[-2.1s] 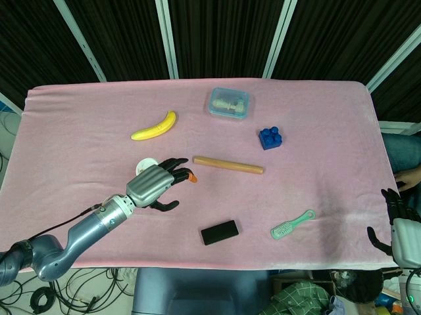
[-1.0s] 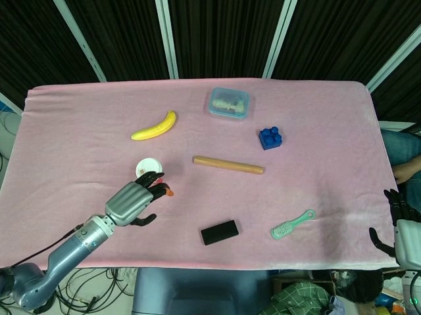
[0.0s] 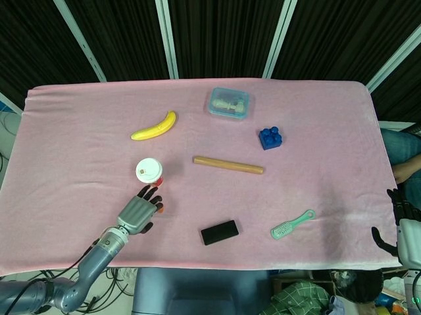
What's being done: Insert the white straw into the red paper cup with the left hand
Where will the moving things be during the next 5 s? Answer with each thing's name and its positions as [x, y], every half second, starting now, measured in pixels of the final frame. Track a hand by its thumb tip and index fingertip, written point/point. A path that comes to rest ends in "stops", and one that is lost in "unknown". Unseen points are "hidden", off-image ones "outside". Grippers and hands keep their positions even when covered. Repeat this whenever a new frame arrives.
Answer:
white translucent straw: [145, 213] [146, 215] [148, 215] [149, 215] [154, 215] [163, 216] [188, 213] [214, 210] [205, 165] [167, 147] [143, 147]
left robot hand: [153, 224]/[161, 212] [159, 222]/[164, 215] [161, 222]/[164, 219] [162, 222]/[164, 219] [166, 224]/[168, 221] [173, 225]/[175, 223] [195, 222]/[199, 219] [218, 214]/[221, 209] [204, 164]/[205, 157] [168, 143]/[167, 134] [143, 142]/[141, 131]

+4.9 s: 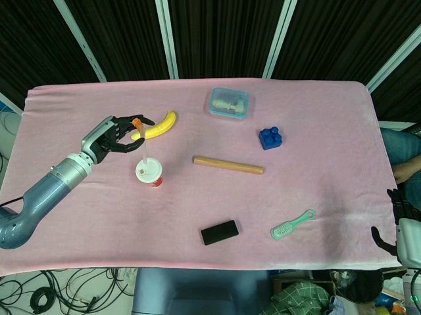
white translucent straw: [144, 145] [140, 156] [134, 157] [136, 161] [134, 156] [136, 157] [138, 157] [139, 159] [139, 164] [142, 169] [144, 173]
left robot hand: [143, 139]/[141, 129] [140, 152]/[138, 141] [130, 154]/[132, 147] [134, 158]/[136, 152] [130, 152]/[132, 145] [133, 152]/[134, 146] [136, 153]/[137, 146] [137, 154]/[138, 148] [137, 160]/[139, 153] [139, 166]/[140, 159] [139, 169]/[143, 163]
human hand: [396, 184]/[389, 177] [396, 184]/[389, 177] [397, 186]/[389, 179] [399, 188]/[392, 180] [394, 169]/[390, 161] [416, 125]/[408, 144] outside outside outside outside outside

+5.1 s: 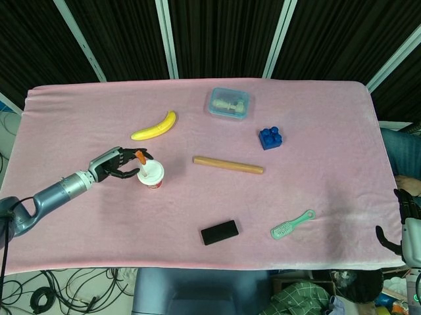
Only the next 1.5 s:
left robot hand: [139, 169]/[144, 163] [132, 171]/[145, 150] [122, 171]/[134, 147] [95, 194]/[105, 163]

